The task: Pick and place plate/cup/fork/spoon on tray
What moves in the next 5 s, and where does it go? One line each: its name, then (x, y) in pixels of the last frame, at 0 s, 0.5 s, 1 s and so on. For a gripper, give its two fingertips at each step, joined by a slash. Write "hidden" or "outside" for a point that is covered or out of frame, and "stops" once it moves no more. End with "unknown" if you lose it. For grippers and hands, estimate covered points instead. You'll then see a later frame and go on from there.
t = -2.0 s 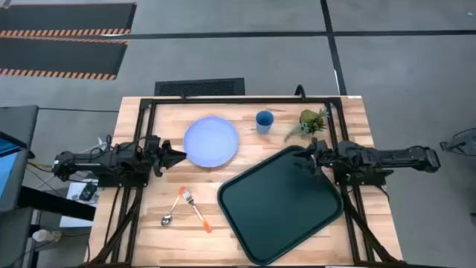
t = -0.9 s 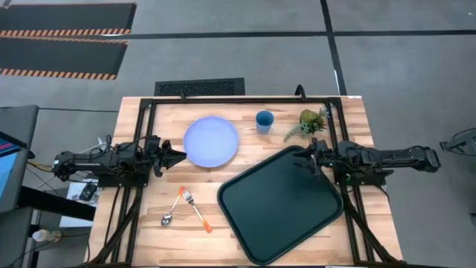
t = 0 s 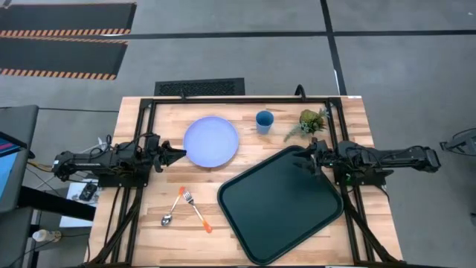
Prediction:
blue cup: (264, 122) (264, 122) (264, 122) (264, 122) (264, 122) (264, 121) (265, 119) (290, 148) (313, 181) (328, 199) (331, 204)
robot's left gripper: (186, 152)/(186, 154) (184, 142)/(183, 142) (176, 130)/(174, 130) (172, 121)/(171, 121) (182, 127)/(180, 128) (183, 129)/(182, 130) (184, 130)/(184, 131) stops
robot's right gripper: (293, 164)/(293, 155) (293, 159)/(293, 152) (294, 148)/(294, 147) (288, 119)/(294, 119) (270, 115)/(280, 113) (267, 120)/(276, 118) (272, 118)/(272, 118) (290, 131)/(290, 130) (322, 177)/(322, 177) (338, 194)/(338, 193) (338, 196)/(338, 196)

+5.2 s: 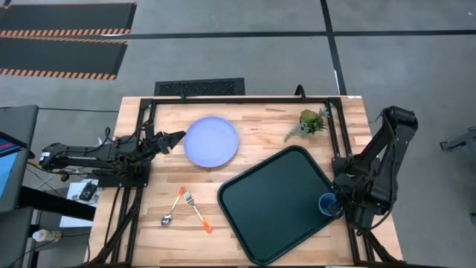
robot's right gripper: (336, 197)/(337, 197) (335, 199)/(337, 198) (335, 200)/(337, 198) (334, 201)/(339, 197) (333, 203)/(341, 196) (318, 183)/(325, 177) (272, 144)/(281, 139) (236, 141)/(244, 138) (231, 142)/(240, 139) (237, 139)/(241, 138) (238, 137)/(238, 137)

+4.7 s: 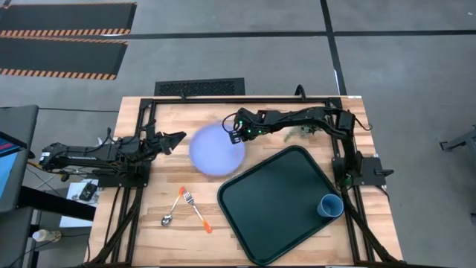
lavender plate: (216, 149) (215, 144) (246, 159) (274, 173) (282, 174) (287, 175) (291, 175) stops
robot's left gripper: (184, 133)/(186, 134) (184, 133)/(186, 134) (184, 132)/(186, 133) (183, 132)/(185, 132) (183, 132)/(185, 132) (183, 132)/(185, 132) (183, 132)/(185, 132) (190, 151)/(190, 154) (189, 192)/(186, 200) (195, 202)/(191, 210) (196, 204)/(191, 212)
robot's right gripper: (239, 139)/(240, 138) (238, 132)/(238, 132) (268, 134)/(268, 134) (296, 157)/(296, 157) (314, 162)/(314, 162) (316, 161)/(316, 161) (315, 163)/(318, 162) (300, 156)/(306, 154) (296, 153)/(303, 150) stops

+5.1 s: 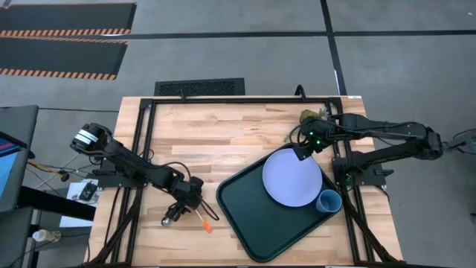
orange-handled fork: (197, 211) (199, 208) (199, 211) (189, 212) (210, 173) (222, 152) (226, 148) (227, 148) (233, 150) (254, 177) (257, 193)
robot's left gripper: (196, 204)/(191, 212) (195, 208)/(195, 208) (195, 212)/(195, 212) (186, 218)/(186, 218) (207, 172)/(207, 172) (223, 156)/(223, 156) (228, 154)/(228, 154) (229, 154)/(229, 154) (230, 159)/(232, 160) (229, 176)/(234, 179) (227, 171)/(232, 174)
robot's right gripper: (297, 153)/(303, 150) (297, 153)/(303, 150) (293, 151)/(298, 148) (286, 150)/(290, 147) (257, 144)/(260, 140) (234, 144)/(237, 141) (226, 136)/(228, 133) (227, 134)/(229, 133) (229, 138)/(229, 138) (243, 165)/(243, 165) (246, 183)/(246, 183)

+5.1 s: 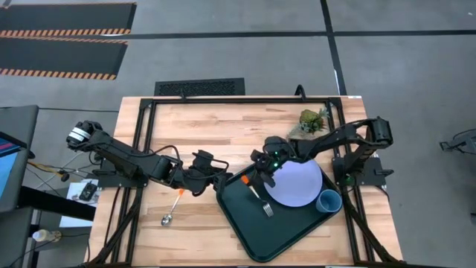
orange-handled fork: (257, 197) (254, 205) (254, 205) (253, 204) stops
robot's left gripper: (227, 171)/(232, 174) (226, 170)/(231, 173) (226, 170)/(231, 173) (225, 170)/(231, 173) (225, 170)/(231, 173) (225, 170)/(231, 173) (225, 170)/(231, 173) (225, 170)/(230, 173) (216, 177)/(222, 180) (176, 205)/(183, 209) (167, 213)/(175, 216)
robot's right gripper: (247, 185)/(247, 185) (244, 194)/(244, 194) (244, 193)/(244, 192) (244, 192)/(244, 190) (244, 193)/(244, 189) (243, 194)/(243, 190) (242, 194)/(242, 189) (244, 193)/(245, 187) (248, 178)/(249, 171) (255, 168)/(256, 161) (254, 172)/(255, 164)

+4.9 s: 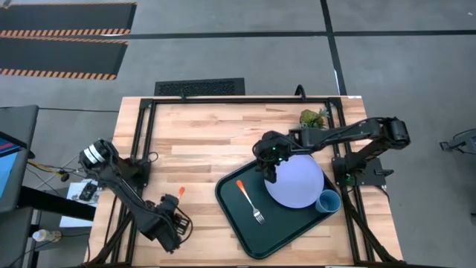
orange-handled spoon: (173, 207) (173, 207) (173, 207) (174, 206) (188, 194) (202, 148) (218, 129) (226, 127) (231, 129) (233, 130) (235, 134)
robot's left gripper: (168, 214)/(176, 218) (163, 208)/(171, 211) (166, 207)/(173, 209) (170, 209)/(173, 210) (186, 205)/(186, 205) (208, 150)/(208, 150) (223, 131)/(223, 131) (230, 130)/(230, 130) (235, 133)/(235, 133) (238, 134)/(238, 134) (239, 135)/(239, 135)
robot's right gripper: (254, 171)/(255, 164) (254, 172)/(255, 165) (255, 173)/(255, 165) (255, 171)/(256, 163) (255, 171)/(256, 163) (246, 178)/(249, 171) (240, 156)/(244, 150) (237, 148)/(242, 143) (237, 149)/(242, 143) (240, 150)/(244, 145) (243, 147)/(243, 146)

